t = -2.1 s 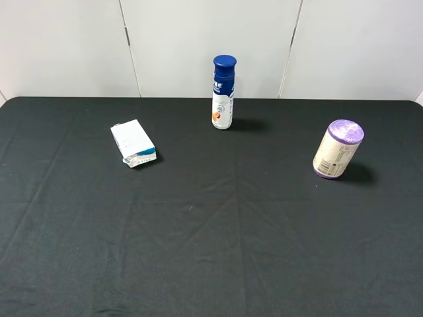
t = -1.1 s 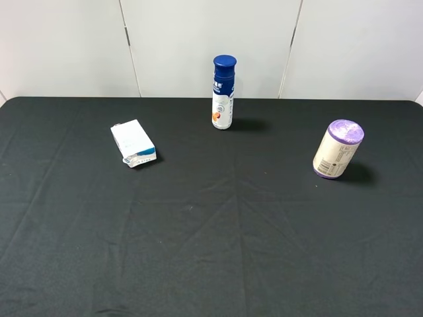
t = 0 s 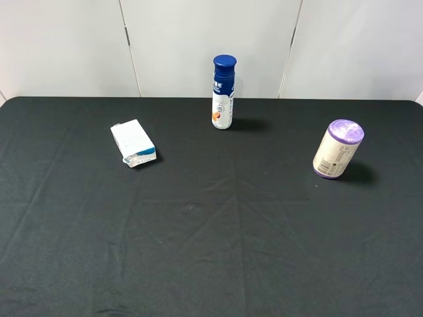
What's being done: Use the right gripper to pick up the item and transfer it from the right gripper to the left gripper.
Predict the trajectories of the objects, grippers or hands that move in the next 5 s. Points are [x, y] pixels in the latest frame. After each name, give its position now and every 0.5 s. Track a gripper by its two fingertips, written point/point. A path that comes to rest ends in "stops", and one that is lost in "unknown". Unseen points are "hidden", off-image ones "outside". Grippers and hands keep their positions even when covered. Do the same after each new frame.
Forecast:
purple roll with cream label: [338, 149] [338, 149] [338, 149] [338, 149] [338, 149] [338, 149] [340, 147] [348, 135] [355, 121] [351, 104] [318, 104]
right gripper: outside outside outside [327, 127]/[373, 126] [323, 137]/[367, 136] [319, 146]/[361, 146] [325, 147]/[357, 145] [331, 136]/[366, 133] [337, 120]/[373, 120] [334, 101]/[370, 104] [303, 100]/[335, 101]

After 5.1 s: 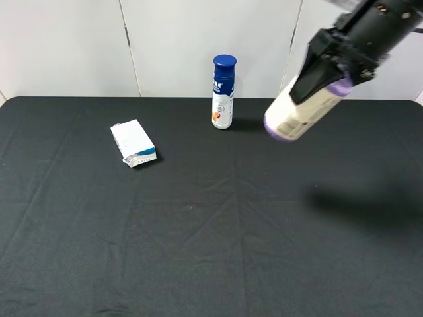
purple roll with cream label: [309, 105] [260, 119] [223, 106] [218, 105] [213, 104] [211, 103] [208, 105] [203, 107] [199, 104] [195, 101] [194, 101]
left gripper: outside outside outside outside outside [61, 174]/[39, 115] [142, 168]/[110, 111] [184, 164]/[152, 110] [201, 152]/[170, 101] [217, 141]/[186, 93] [215, 141]/[187, 95]
right gripper: [294, 101]/[325, 101] [248, 123]/[274, 114] [211, 111]/[234, 103] [208, 111]/[228, 102] [205, 112]/[223, 101] [203, 110]/[221, 100] [200, 112]/[218, 102] [195, 112]/[213, 103] [191, 108]/[210, 100] [188, 105]/[206, 96] [191, 109]/[207, 91]

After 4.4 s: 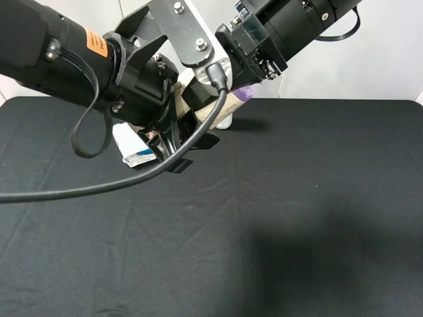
purple roll with cream label: [195, 101] [194, 101] [194, 102] [194, 102] [195, 103] [195, 103] [195, 103] [195, 103] [192, 108] [182, 126] [156, 117]
left gripper: [217, 141]/[186, 92] [215, 141]/[186, 94] [214, 141]/[187, 96] [214, 141]/[187, 96] [214, 141]/[187, 96] [214, 141]/[187, 96] [214, 141]/[187, 96] [214, 141]/[187, 96] [212, 146]/[185, 100] [202, 167]/[179, 117] [177, 156]/[152, 108]
right gripper: [188, 104]/[206, 97] [191, 109]/[207, 92] [196, 102]/[209, 79] [218, 72]/[231, 54] [269, 89]/[283, 68] [342, 153]/[362, 119] [399, 202]/[422, 158] outside outside outside outside

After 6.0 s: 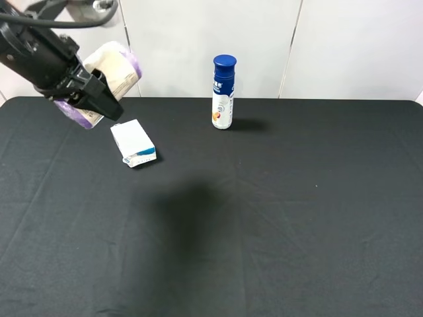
purple roll with cream label: [97, 85] [79, 111] [56, 154] [49, 191] [48, 197] stops
left gripper: [120, 116]/[90, 76] [101, 136]/[70, 103] [80, 175]/[48, 147] [73, 210]/[41, 184] [74, 212]/[39, 186] [81, 207]/[37, 176] [73, 174]/[28, 141] [55, 140]/[20, 96] outside outside outside

